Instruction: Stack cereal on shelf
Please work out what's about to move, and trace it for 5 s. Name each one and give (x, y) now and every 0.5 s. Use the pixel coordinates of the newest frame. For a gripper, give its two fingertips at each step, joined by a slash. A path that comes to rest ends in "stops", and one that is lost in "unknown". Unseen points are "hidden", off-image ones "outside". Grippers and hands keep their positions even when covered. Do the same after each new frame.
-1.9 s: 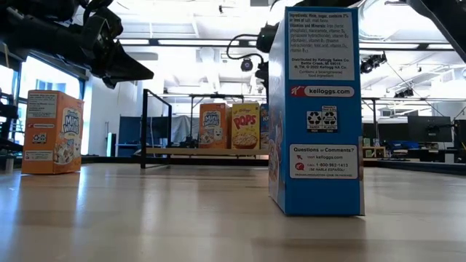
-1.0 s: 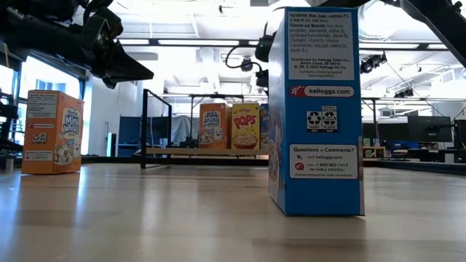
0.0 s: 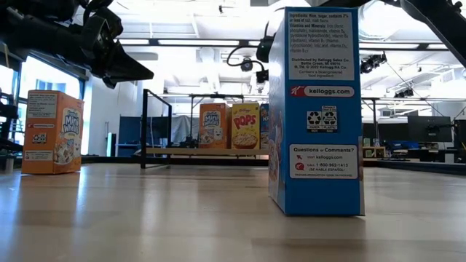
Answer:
robot's left gripper: (154, 76)/(154, 75) (154, 76)/(154, 75) (154, 76)/(154, 75) (154, 77)/(154, 76) (154, 77)/(154, 76) (154, 77)/(154, 76) (154, 77)/(154, 76) (154, 77)/(154, 77) (156, 75)/(156, 74) (187, 77)/(187, 77) (196, 101)/(196, 101)
robot's right gripper: (276, 118)/(277, 118) (278, 119)/(279, 118) (278, 119)/(279, 119) (277, 118)/(277, 118) (274, 117)/(273, 116) (267, 105)/(266, 103) (255, 82)/(255, 82) (253, 115)/(253, 115) (252, 114)/(252, 114) (247, 88)/(247, 88) (254, 74)/(254, 74)

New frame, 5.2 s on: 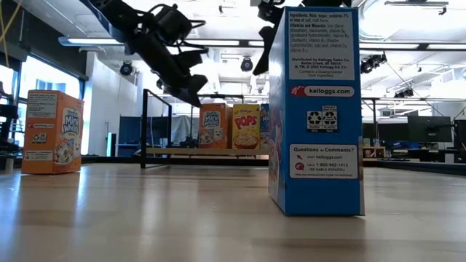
robot's left gripper: (200, 105)/(200, 105) (207, 107)/(207, 107) (223, 104)/(223, 104) (226, 107)/(226, 107) (226, 103)/(226, 103) (218, 107)/(218, 107) (222, 103)/(222, 103) (224, 101)/(224, 101) (222, 78)/(222, 78) (164, 63)/(164, 63) (14, 57)/(9, 54)
robot's right gripper: (254, 74)/(254, 74) (254, 75)/(254, 75) (254, 75)/(254, 75) (254, 75)/(254, 75) (254, 76)/(254, 76) (254, 76)/(254, 76) (254, 76)/(255, 76) (255, 76)/(255, 76) (248, 75)/(248, 75) (238, 67)/(238, 67) (236, 62)/(236, 62)

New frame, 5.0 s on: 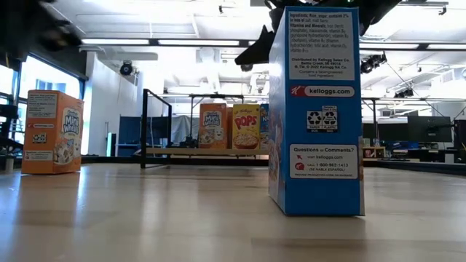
robot's left gripper: (14, 57)/(9, 54) outside outside outside outside outside outside outside outside outside outside

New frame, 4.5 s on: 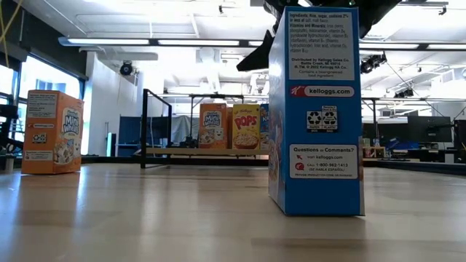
yellow Pops cereal box: hidden hidden (87, 65) (167, 105) (201, 124) (202, 128) (206, 133) stops
robot's left gripper: outside outside (125, 62)/(117, 57) (182, 104)/(181, 101) (186, 119)/(184, 117) (186, 119)/(185, 115) (181, 120)/(175, 113) (187, 84)/(185, 81) (193, 46)/(193, 45) (185, 47)/(185, 47) (171, 43)/(171, 43)
robot's right gripper: (237, 68)/(237, 68) (239, 65)/(239, 65) (259, 63)/(259, 63) (265, 83)/(265, 83) (264, 103)/(264, 103) (264, 103)/(264, 103) (264, 104)/(264, 104) (264, 104)/(264, 104) (264, 105)/(264, 105) (264, 106)/(264, 109) (253, 94)/(257, 99)

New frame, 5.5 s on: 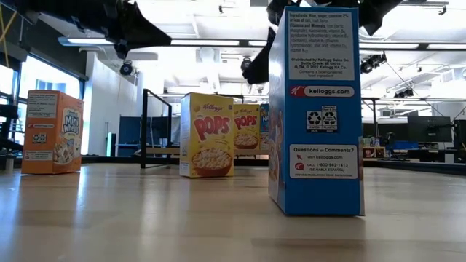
yellow Pops cereal box: (207, 135) (207, 135) (207, 135) (207, 135) (207, 135) (208, 135) (207, 116) (209, 108) (221, 116) (237, 121) (242, 123)
robot's left gripper: (171, 41)/(171, 41) (167, 54)/(167, 54) (161, 52)/(161, 52) (160, 54)/(160, 54) (160, 55)/(160, 54) (160, 55)/(160, 55) (160, 56)/(160, 56) stops
robot's right gripper: (243, 75)/(248, 82) (232, 43)/(238, 56) (214, 59)/(214, 67) (208, 92)/(201, 93) (212, 107)/(206, 110) (211, 110)/(207, 113) (205, 98)/(203, 102) (199, 73)/(199, 77) (214, 74)/(215, 76) (229, 98)/(230, 99) (236, 102)/(238, 102)

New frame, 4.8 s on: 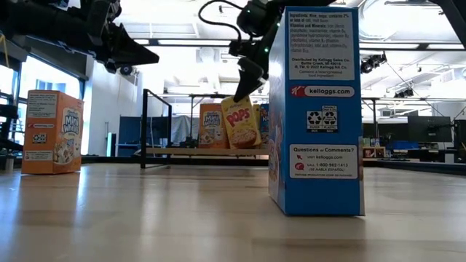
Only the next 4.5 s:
robot's right gripper: (235, 101)/(237, 101) (242, 105)/(245, 104) (243, 88)/(246, 85) (267, 99)/(267, 99) (263, 109)/(263, 109) (260, 104)/(260, 104) (238, 86)/(238, 86) (271, 35)/(285, 48) outside/(343, 36) (259, 35)/(329, 76)

